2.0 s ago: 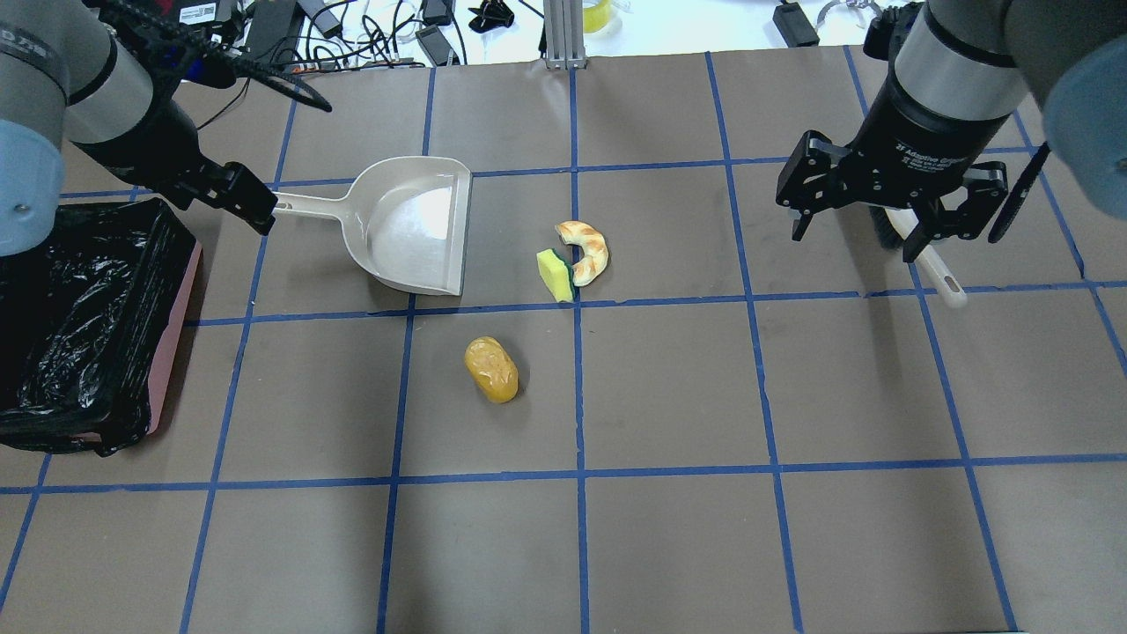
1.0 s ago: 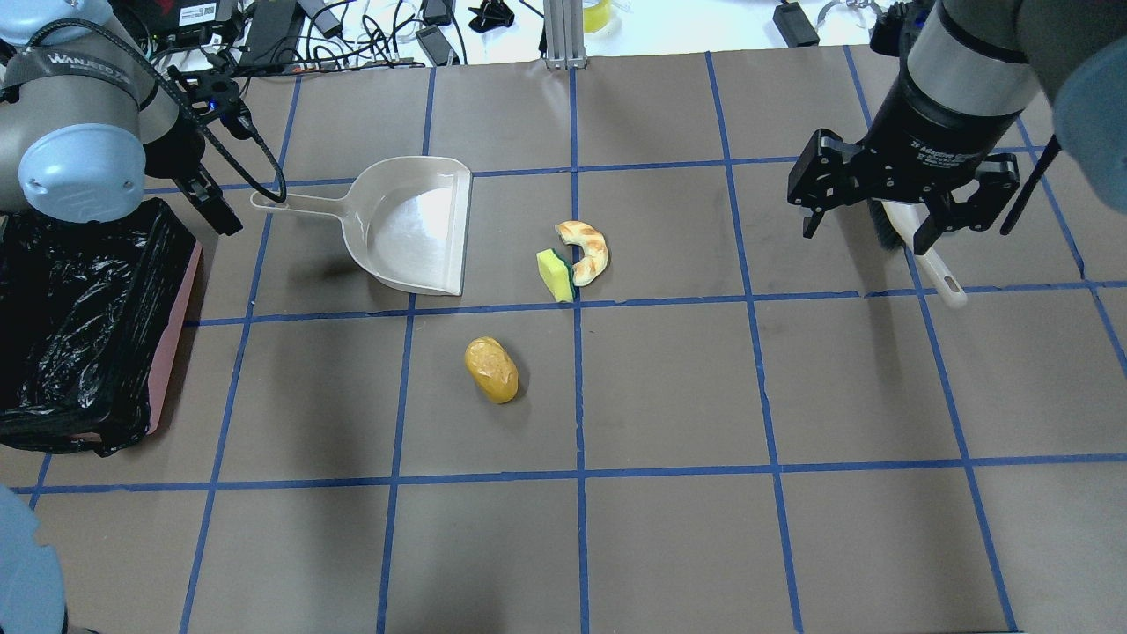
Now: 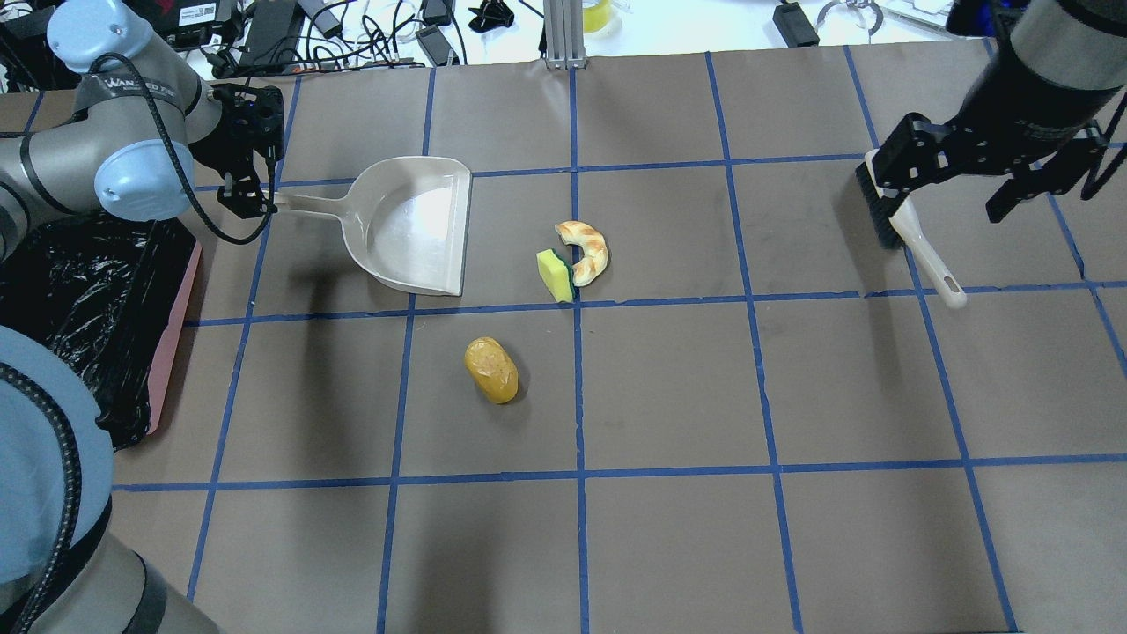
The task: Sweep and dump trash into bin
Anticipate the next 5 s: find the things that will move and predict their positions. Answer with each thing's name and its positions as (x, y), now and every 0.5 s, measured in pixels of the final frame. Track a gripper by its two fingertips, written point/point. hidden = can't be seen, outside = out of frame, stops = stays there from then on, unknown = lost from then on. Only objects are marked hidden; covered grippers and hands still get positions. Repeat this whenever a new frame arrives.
beige dustpan: (394, 222) (394, 222) (394, 221) (394, 210) (396, 199) (405, 199) (401, 199) (398, 199) (397, 214) (403, 227) (409, 233)
white hand brush with black bristles: (905, 224) (905, 224) (905, 224) (905, 224) (905, 224) (904, 220) (902, 214) (900, 208) (816, 205) (723, 227) (653, 257)
robot's left gripper: (273, 159)/(274, 211) (282, 176)/(281, 226) (285, 190)/(285, 235) (287, 201)/(290, 231) (289, 201)/(291, 220) (304, 194)/(303, 214) (302, 190)/(301, 211) (290, 181)/(289, 203) (285, 198)/(284, 219) (299, 205)/(297, 226) (306, 215)/(304, 235)
robot's right gripper: (885, 209)/(983, 214) (955, 197)/(1037, 185) (955, 236)/(1024, 219) (930, 266)/(993, 251) (920, 273)/(978, 261) (924, 275)/(965, 268) (933, 276)/(952, 273) (925, 263)/(943, 261) (835, 252)/(854, 250) (716, 276)/(734, 277) (632, 319)/(651, 322)

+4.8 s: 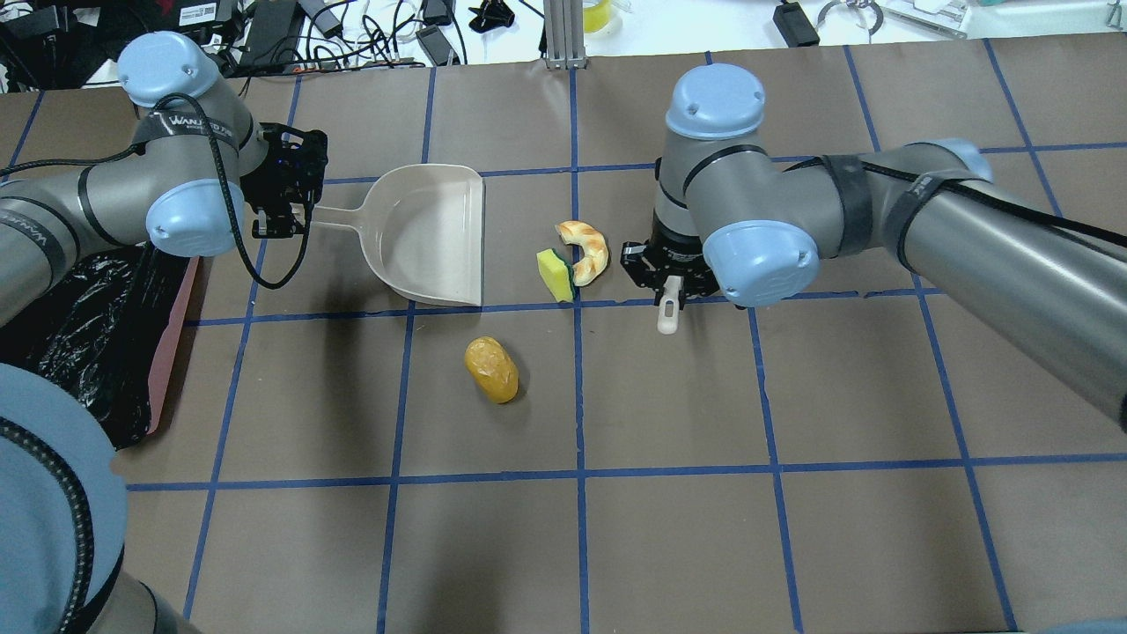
white hand brush with black bristles: (669, 248) (633, 267) (596, 285) (558, 295) (513, 276) (470, 264) (436, 252) (457, 257) (495, 294) (534, 332) (547, 371)
yellow-green sponge: (555, 275) (549, 272) (543, 268) (539, 266) hidden hidden hidden hidden hidden hidden (404, 240)
toy croissant: (586, 252) (578, 249) (569, 247) (562, 245) hidden hidden hidden hidden hidden hidden (449, 227)
robot's right gripper: (664, 298)/(683, 301) (602, 337)/(621, 341) (571, 357)/(589, 362) (544, 343)/(563, 350) (497, 327)/(515, 333) (436, 313)/(453, 321) (395, 304)/(411, 313) (414, 307)/(432, 316) (473, 321)/(492, 328) (518, 384)/(539, 389) (527, 431)/(548, 437)

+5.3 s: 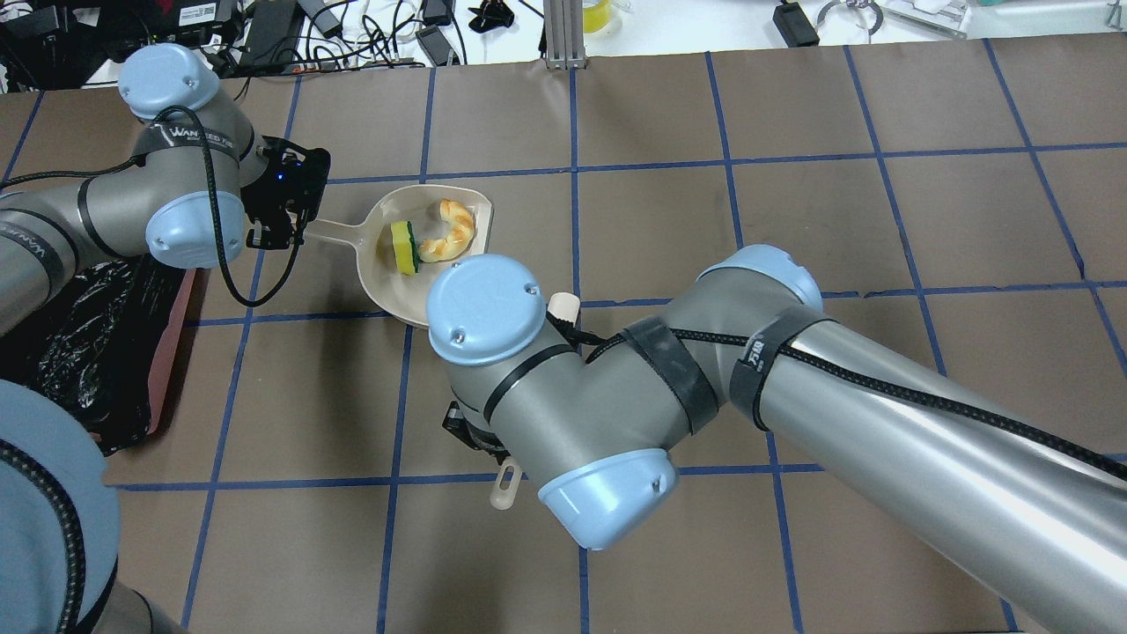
beige dustpan: (405, 254) (407, 257) (407, 257) (407, 257) (407, 257) (407, 258) (407, 263) (411, 286) (410, 295) (404, 292) (367, 287)
white hand brush with black bristles: (535, 398) (518, 420) (498, 435) (497, 441) (494, 446) (480, 453) (448, 435) (443, 401) (436, 371) (443, 364) (521, 330)
toy croissant: (451, 232) (453, 236) (453, 236) (453, 236) (453, 236) (453, 237) (453, 242) (454, 264) (454, 271) (449, 268) hidden
orange-yellow toy potato: hidden hidden (491, 370) (491, 370) (491, 370) (487, 367) (472, 354) hidden hidden hidden (360, 295)
robot's left gripper: (307, 221)/(301, 242) (307, 226)/(301, 246) (307, 227)/(302, 247) (307, 227)/(302, 247) (308, 227)/(302, 247) (308, 227)/(302, 247) (308, 231)/(302, 251) (307, 267)/(301, 287) (307, 272)/(301, 292) (294, 265)/(288, 286) (252, 240)/(246, 262)
robot's right gripper: (511, 456)/(532, 462) (492, 480)/(512, 486) (472, 495)/(492, 502) (471, 495)/(491, 503) (461, 501)/(480, 511) (444, 508)/(462, 521) (407, 485)/(424, 498) (404, 447)/(420, 459) (395, 415)/(411, 427) (411, 422)/(429, 433) (509, 363)/(529, 371)

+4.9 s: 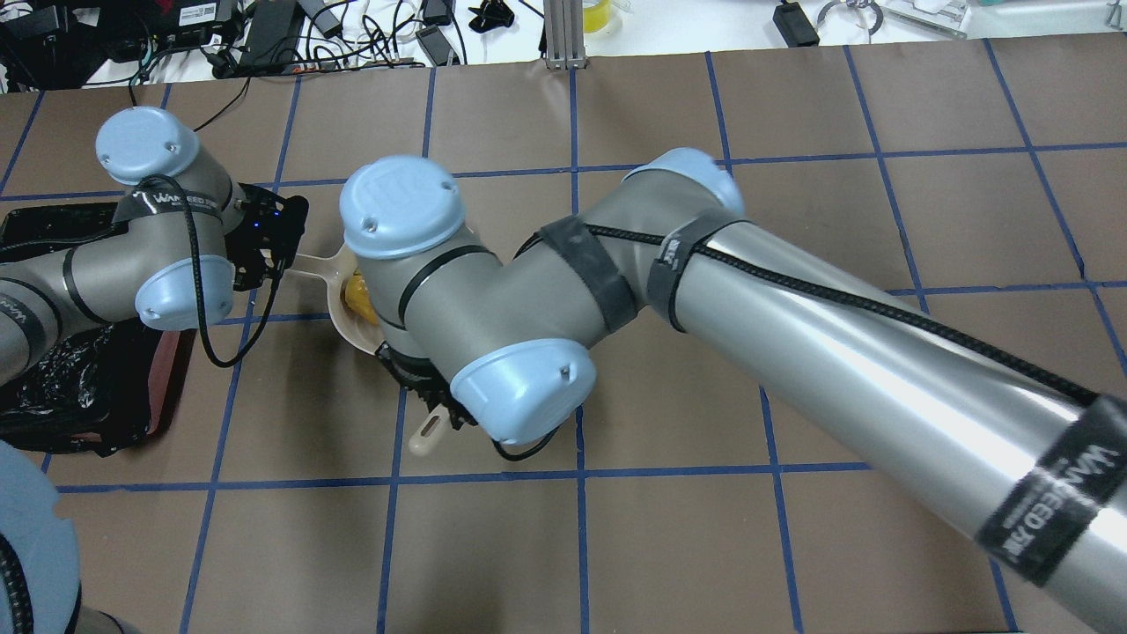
beige dustpan: (379, 294) (311, 252) (212, 233) (136, 241) (69, 257) (16, 272) (11, 286) (6, 299) (3, 303) (14, 285) (51, 244)
white hand brush with black bristles: (491, 354) (662, 218) (839, 161) (890, 166) (899, 188) (905, 205) (899, 208) (893, 211) stops
yellow-green sponge: hidden (299, 224) (211, 213) (134, 222) (63, 239) (9, 252) hidden hidden hidden (91, 298) (83, 306)
toy croissant: hidden (350, 220) (264, 206) (185, 215) (114, 231) (56, 246) (44, 258) (33, 271) (26, 278) hidden hidden
orange-yellow toy potato: (372, 301) (306, 267) (212, 251) (139, 262) (73, 280) (23, 294) hidden hidden hidden hidden hidden
robot's left gripper: (262, 245)/(257, 267) (200, 223)/(195, 246) (99, 217)/(94, 240) outside outside outside outside outside outside outside outside
robot's right gripper: (484, 381)/(503, 391) (639, 276)/(660, 282) (825, 212)/(847, 214) (946, 230)/(967, 230) (927, 256)/(946, 257) (909, 259)/(928, 260) (902, 263)/(920, 263) (899, 267)/(918, 267) (895, 266)/(925, 266) (900, 242)/(970, 243) (937, 195)/(1023, 206)

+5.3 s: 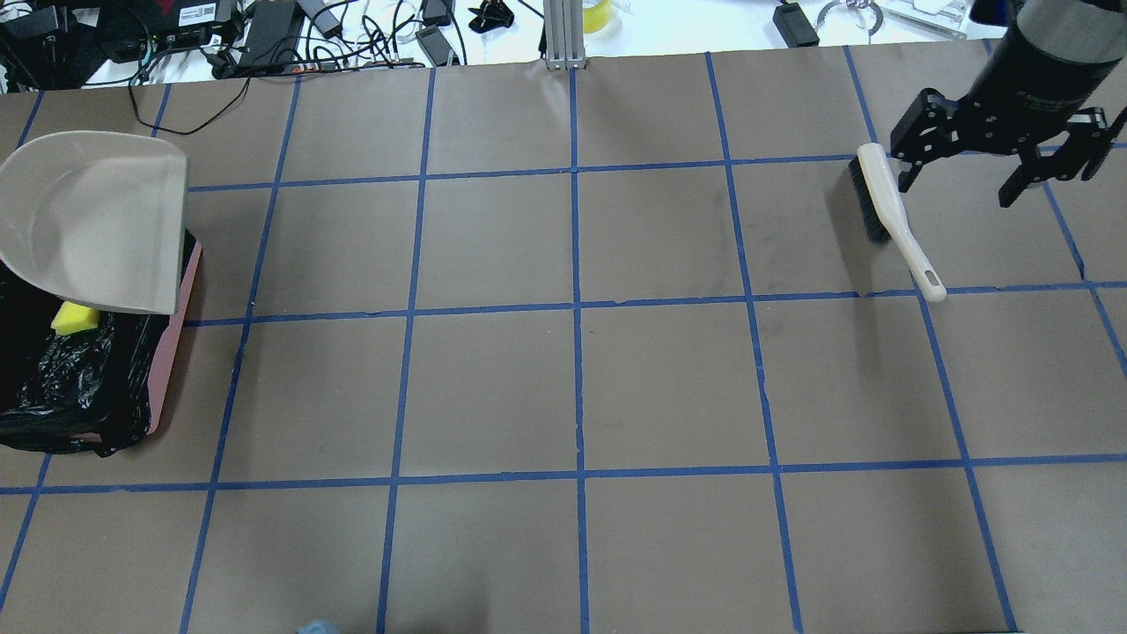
beige dustpan: (76, 217) (210, 182) (329, 154) (357, 179) (374, 200) (385, 207) (384, 208) (386, 210) (392, 214) (396, 223) (396, 227)
robot's left gripper: outside (66, 177)/(64, 202) (196, 163)/(197, 187) (238, 174)/(236, 197) (262, 187)/(259, 208) (279, 196)/(276, 217) (279, 198)/(277, 218) (282, 200)/(280, 220) (291, 201)/(289, 221) (295, 207)/(291, 231) (289, 192)/(284, 235)
robot's right gripper: (902, 185)/(996, 199) (817, 216)/(911, 226) (804, 234)/(896, 243) (802, 228)/(894, 236) (802, 226)/(893, 234) (799, 227)/(889, 236) stops

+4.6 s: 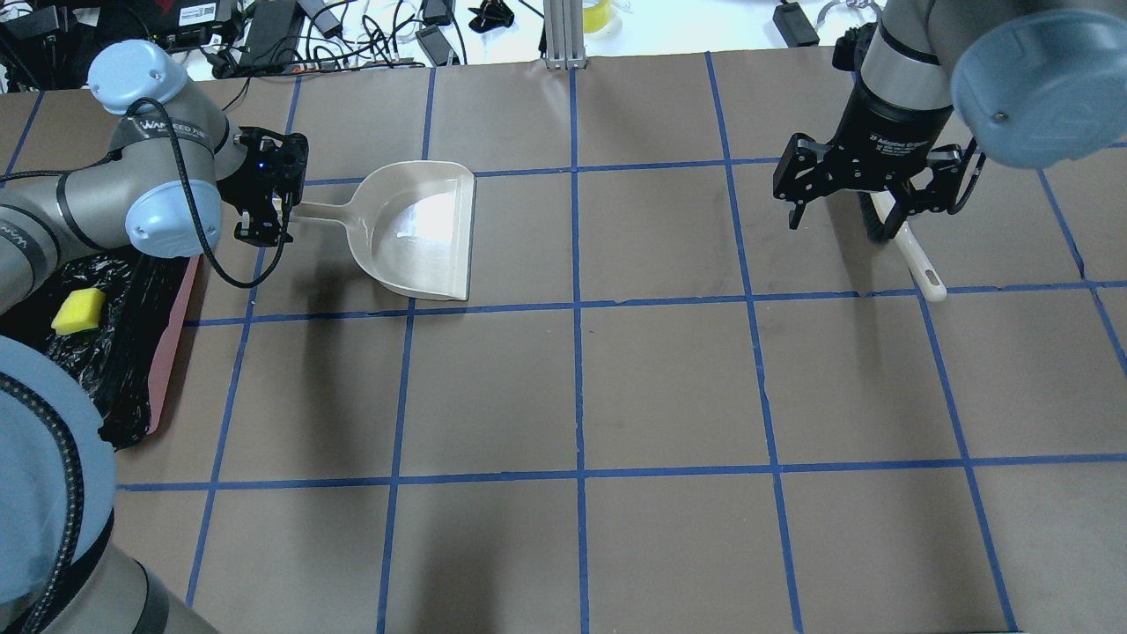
robot's left gripper: (296, 206)/(291, 239) (281, 184)/(276, 227) (229, 141)/(223, 190) (161, 153)/(157, 206) (151, 159)/(147, 213) (138, 152)/(135, 216) (137, 146)/(148, 209) (172, 139)/(224, 184) (212, 150)/(288, 166) (217, 191)/(303, 190) (211, 209)/(303, 202)

